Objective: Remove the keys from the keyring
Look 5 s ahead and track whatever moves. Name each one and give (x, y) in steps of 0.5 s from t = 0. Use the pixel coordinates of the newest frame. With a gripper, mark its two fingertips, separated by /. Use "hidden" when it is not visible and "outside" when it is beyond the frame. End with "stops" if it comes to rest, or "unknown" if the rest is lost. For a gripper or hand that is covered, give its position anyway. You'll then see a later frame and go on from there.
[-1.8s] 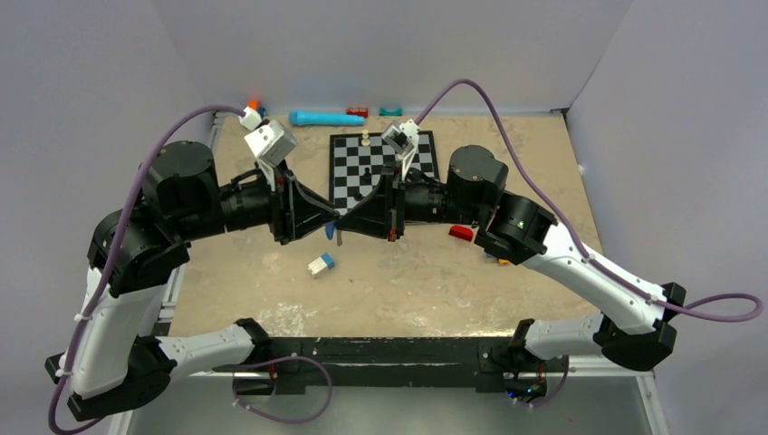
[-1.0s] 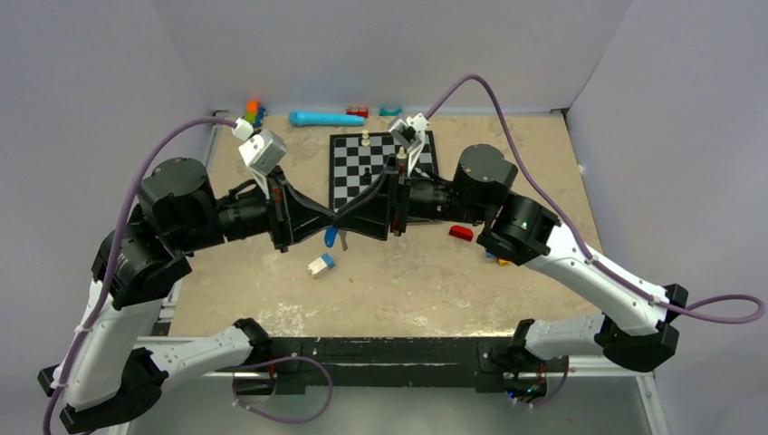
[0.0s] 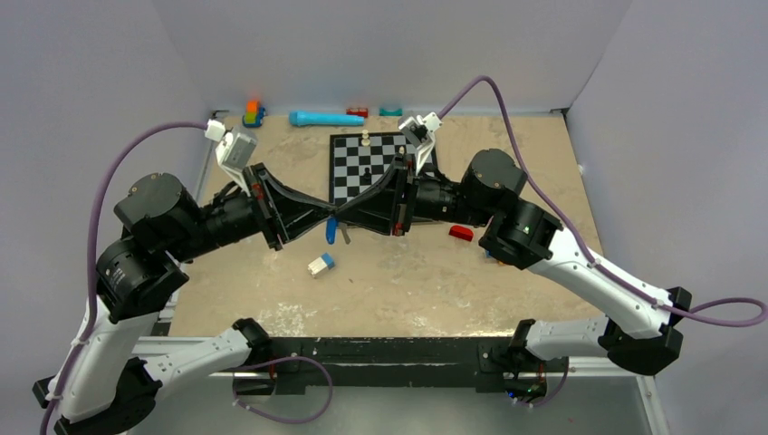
blue-headed key: (331, 230) (329, 226) (326, 222) (327, 216) (328, 209) (327, 207) (329, 211) (334, 218) (345, 233) stops
silver key: (344, 233) (342, 228) (341, 222) (340, 217) (338, 211) (336, 209) (340, 216) (347, 226) (359, 238) stops
metal keyring: (335, 213) (333, 208) (332, 203) (331, 196) (330, 190) (329, 187) (331, 196) (335, 208) (347, 222) stops
robot's left gripper: (336, 207)/(336, 207) (332, 203)/(332, 203) (332, 198)/(332, 198) (331, 191)/(331, 191) (328, 186)/(328, 186) (327, 180)/(327, 181) (313, 178)/(325, 195) (304, 187)/(320, 213) (333, 203)/(342, 223) (336, 208)/(343, 221) (342, 212)/(346, 219)
robot's right gripper: (337, 213)/(338, 210) (334, 209)/(335, 207) (334, 205)/(334, 205) (333, 198)/(333, 197) (331, 193)/(331, 193) (331, 189)/(331, 188) (329, 197)/(329, 197) (339, 206)/(339, 206) (350, 219)/(350, 219) stops

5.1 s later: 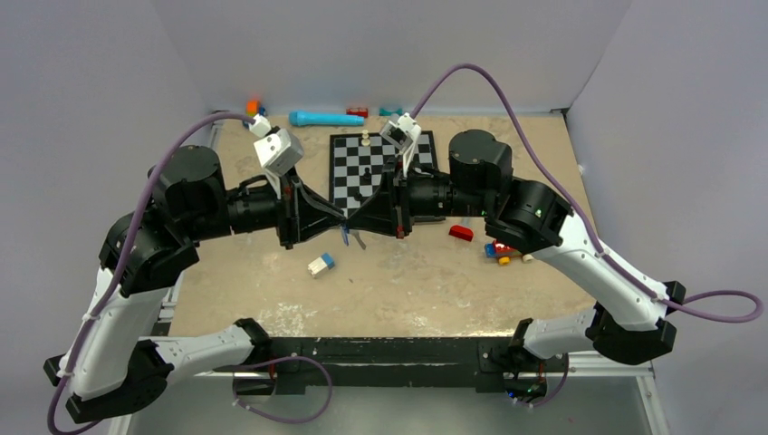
robot's left gripper: (343, 214)/(345, 218) (343, 217)/(344, 217) (346, 218)/(346, 218) (342, 216)/(342, 216) (342, 213)/(342, 213) (343, 209)/(344, 209) (339, 203)/(339, 203) (331, 197)/(344, 216) (332, 195)/(339, 216) (353, 206)/(358, 218) (349, 205)/(358, 228)

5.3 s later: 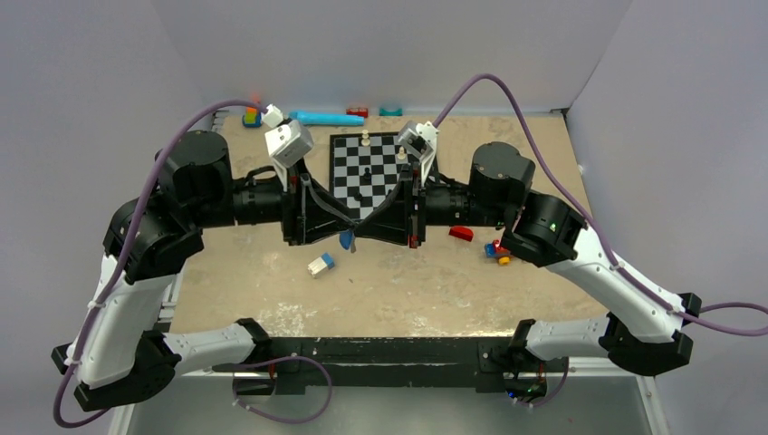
blue-headed key: (346, 238) (346, 238) (346, 238) (346, 238) (343, 235) (341, 233) (340, 231) (338, 226) (332, 219) (326, 209) (322, 201)
silver key: (353, 242) (352, 238) (352, 236) (351, 235) (349, 234) (348, 235) (349, 236) (346, 231) (341, 224) (335, 214) (331, 208)
metal keyring: (352, 227) (351, 226) (350, 226) (348, 224) (346, 222) (344, 221) (344, 218) (341, 212) (336, 205) (331, 194) (328, 188)
robot's left gripper: (350, 212)/(354, 223) (348, 218)/(348, 219) (346, 221)/(346, 221) (346, 220)/(346, 220) (343, 217)/(343, 217) (341, 213)/(341, 213) (343, 210)/(343, 210) (340, 204)/(340, 204) (332, 193)/(332, 193) (327, 183)/(327, 183) (322, 171)/(322, 171)
robot's right gripper: (356, 229)/(356, 229) (355, 229)/(355, 229) (352, 233)/(356, 219) (347, 227)/(348, 223) (347, 226)/(348, 222) (346, 222)/(346, 222) (347, 221)/(347, 221) (346, 218)/(346, 217) (340, 209)/(340, 208) (336, 199)/(336, 199) (332, 189)/(332, 188)

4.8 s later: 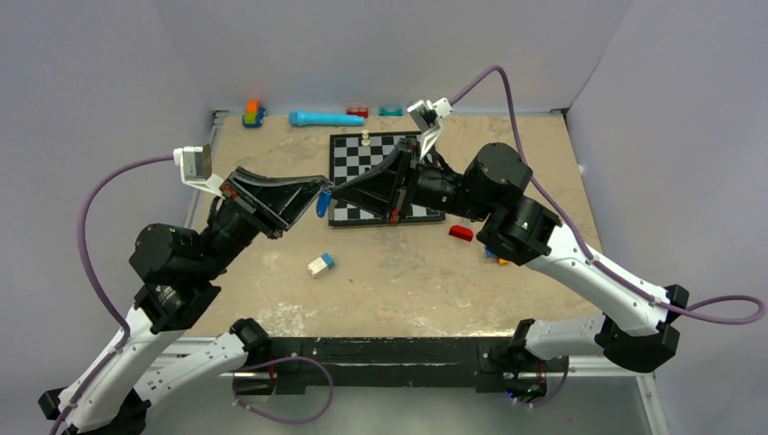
blue-headed key: (323, 202) (320, 201) (348, 219) (371, 233) (374, 239) (372, 238) (371, 238) (370, 238) (366, 234) (364, 230) (365, 227)
silver key: (332, 208) (330, 208) (357, 224) (383, 239) (385, 243) (382, 243) (381, 242) (381, 242) (374, 233) stops
metal keyring: (329, 187) (326, 189) (352, 205) (375, 223) (376, 227) (374, 227) (373, 226) (372, 225) (367, 222) (366, 219) (366, 214)
robot's left gripper: (324, 175)/(324, 175) (323, 152)/(329, 164) (309, 167)/(321, 203) (337, 195)/(347, 231) (357, 199)/(365, 222) (364, 211)/(368, 226) (370, 215)/(373, 223) (372, 219)/(372, 219) (362, 219)/(362, 219) (363, 211)/(363, 211) (365, 209)/(365, 209)
robot's right gripper: (334, 192)/(334, 191) (331, 191)/(331, 191) (361, 208)/(361, 207) (382, 226)/(382, 225) (382, 228)/(382, 228) (379, 228)/(379, 227) (378, 227)/(378, 227) (376, 226)/(376, 226) (373, 226)/(376, 214) (371, 223)/(372, 215) (368, 219)/(369, 214)

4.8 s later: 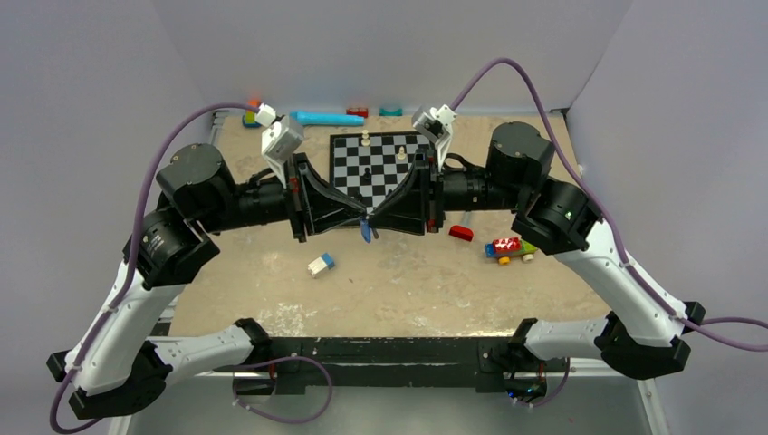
blue-headed key: (366, 230) (362, 223) (357, 217) (354, 211) (360, 218) (366, 225) (370, 232) (374, 238) (370, 235) stops
silver key: (374, 230) (370, 224) (366, 219) (364, 215) (370, 222) (377, 229) (382, 234) (385, 238) (382, 237) (381, 236) (377, 229)
metal keyring: (367, 216) (364, 210) (360, 203) (359, 197) (364, 204) (369, 212) (372, 218) (373, 224) (371, 220) stops
robot's left gripper: (365, 209)/(365, 209) (363, 208)/(363, 208) (361, 202)/(361, 202) (357, 182)/(357, 182) (353, 177)/(354, 178) (333, 170)/(346, 194) (343, 198)/(352, 223) (361, 201)/(367, 217) (367, 207)/(369, 216) (368, 210)/(369, 216) (366, 215)/(366, 215)
robot's right gripper: (369, 221)/(370, 216) (366, 216)/(366, 215) (363, 212)/(363, 212) (358, 195)/(358, 195) (357, 191)/(357, 191) (367, 207)/(367, 207) (384, 218)/(384, 218) (378, 222)/(378, 222) (374, 221)/(374, 221) (372, 220)/(372, 219) (369, 228)/(371, 209)

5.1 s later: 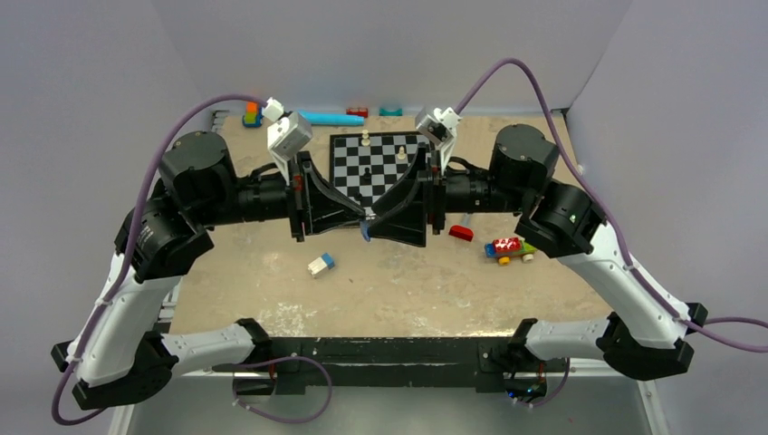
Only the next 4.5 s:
blue-headed key: (365, 230) (366, 225) (360, 224) (359, 219) (356, 216) (354, 205) (344, 188) (341, 209) (350, 240) (366, 270)
silver key: (376, 226) (374, 222) (374, 220) (374, 222) (372, 219) (370, 218) (368, 219) (382, 229) (399, 254) (396, 275)
metal keyring: (368, 215) (370, 212) (366, 208) (364, 206) (361, 202) (358, 202) (358, 205) (375, 215) (394, 242) (393, 267)
robot's left gripper: (364, 213)/(364, 213) (364, 207)/(364, 207) (363, 205)/(363, 205) (359, 199)/(359, 199) (355, 194)/(355, 194) (347, 182)/(347, 182) (338, 169)/(339, 169) (332, 188)/(332, 188) (344, 228)/(344, 228) (361, 264)/(361, 264)
robot's right gripper: (369, 229)/(373, 206) (371, 219)/(373, 206) (367, 213)/(368, 209) (366, 209)/(366, 209) (365, 206)/(365, 206) (361, 202)/(361, 201) (361, 205)/(361, 205) (377, 217)/(377, 217) (399, 238)/(399, 238) (395, 273)/(395, 273)

